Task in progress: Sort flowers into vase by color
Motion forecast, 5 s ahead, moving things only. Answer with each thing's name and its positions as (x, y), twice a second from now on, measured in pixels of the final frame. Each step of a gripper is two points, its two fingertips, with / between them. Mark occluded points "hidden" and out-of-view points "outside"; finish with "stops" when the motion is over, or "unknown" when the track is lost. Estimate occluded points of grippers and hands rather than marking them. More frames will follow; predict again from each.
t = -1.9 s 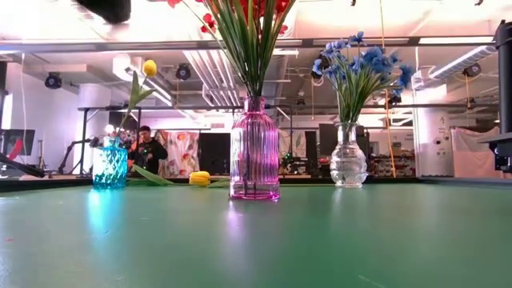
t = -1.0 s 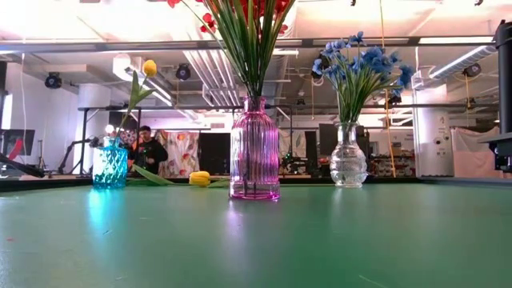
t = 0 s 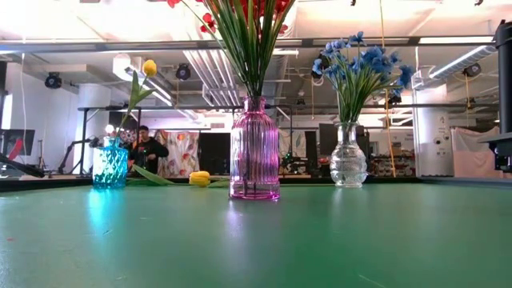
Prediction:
blue flower bunch: hidden hidden (357, 12) (332, 35) (328, 39) (329, 41) (328, 47) (327, 53) (327, 57) (327, 62) (327, 64)
robot's right gripper: outside outside outside (329, 50)/(330, 50) (330, 49)/(331, 49) (333, 51)/(333, 51) (334, 55)/(335, 55) (332, 63)/(333, 63) (328, 62)/(337, 62) (323, 51)/(339, 52) (322, 49)/(335, 51)

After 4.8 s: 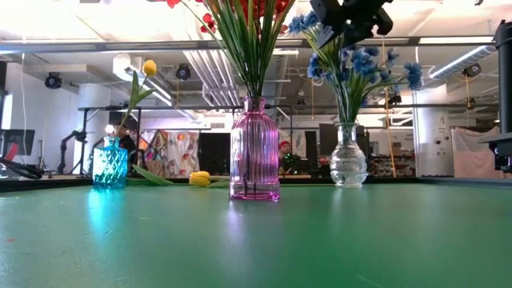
blue flower bunch: (326, 63) (328, 66) (329, 74) (329, 79) (328, 81) (328, 82) stops
robot's left gripper: outside outside outside outside outside outside outside outside outside outside (187, 4)/(180, 1)
robot's right gripper: (320, 48)/(336, 51) (324, 53)/(332, 53) (329, 62)/(333, 62) (327, 68)/(336, 69) (326, 63)/(343, 65) (328, 55)/(346, 57) (336, 50)/(356, 53) (336, 23)/(354, 30) (333, 4)/(351, 14) outside/(350, 7) (334, 5)/(352, 16)

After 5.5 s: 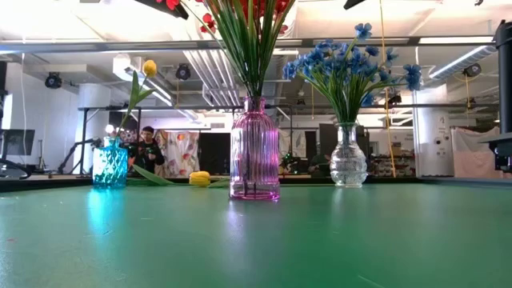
yellow tulip: (237, 181) (237, 181) (237, 181) (237, 181) (237, 181) (237, 181) (237, 180) (236, 176) (231, 123) (219, 49) (205, 8)
robot's left gripper: (185, 17)/(177, 17) (198, 62)/(196, 66) (205, 106)/(206, 111) (221, 132)/(221, 139) (224, 161)/(226, 170) (223, 173)/(225, 183) (222, 179)/(224, 184) (220, 179)/(220, 179) (220, 135)/(220, 135) (207, 57)/(207, 57) outside
robot's right gripper: outside/(345, 11) (328, 6)/(345, 17) (328, 8)/(345, 18) (328, 13)/(346, 23) (329, 18)/(346, 27) (329, 18)/(346, 27) (329, 18)/(346, 27) (329, 18)/(346, 27) (329, 18)/(345, 27) outside/(323, 5) outside

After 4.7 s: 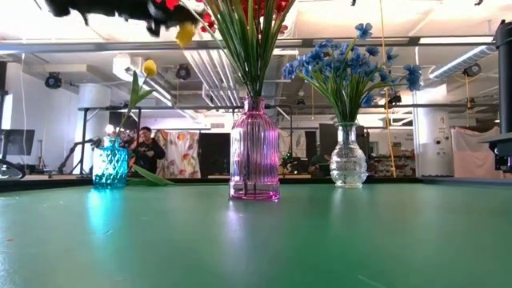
yellow tulip: (213, 16) (200, 3) (199, 4) (197, 4) (199, 8) (203, 12) hidden hidden hidden hidden hidden
robot's left gripper: (201, 20)/(201, 20) outside outside outside outside outside outside outside outside outside outside

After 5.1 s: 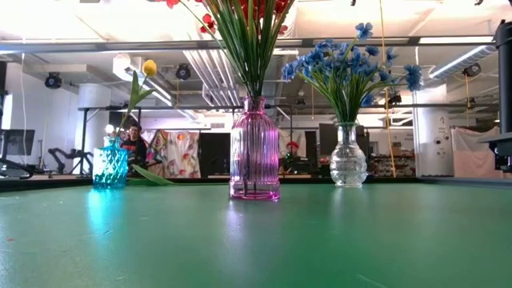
yellow tulip: hidden hidden hidden hidden (125, 34) (119, 49) (120, 55) (121, 58) (120, 60) (118, 68) (114, 87)
robot's left gripper: outside outside outside outside (135, 41)/(135, 41) (124, 58)/(124, 58) (124, 66)/(124, 66) (127, 66)/(127, 66) (129, 67)/(129, 67) (123, 75)/(123, 75) (118, 81)/(125, 81)

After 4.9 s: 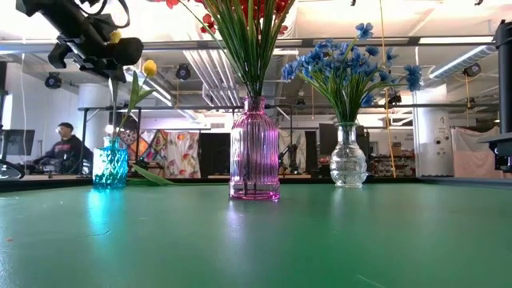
yellow tulip: (114, 86) (112, 91) (109, 88) (107, 93) (112, 95) (119, 100) stops
robot's left gripper: (119, 81)/(124, 81) (117, 77)/(131, 77) (110, 57)/(130, 56) (106, 70)/(129, 69) (105, 80)/(128, 78) (102, 73)/(123, 69) (107, 58)/(125, 51) (158, 50)/(163, 38) (168, 74)/(160, 78) (179, 92)/(174, 100) (191, 112)/(187, 120)

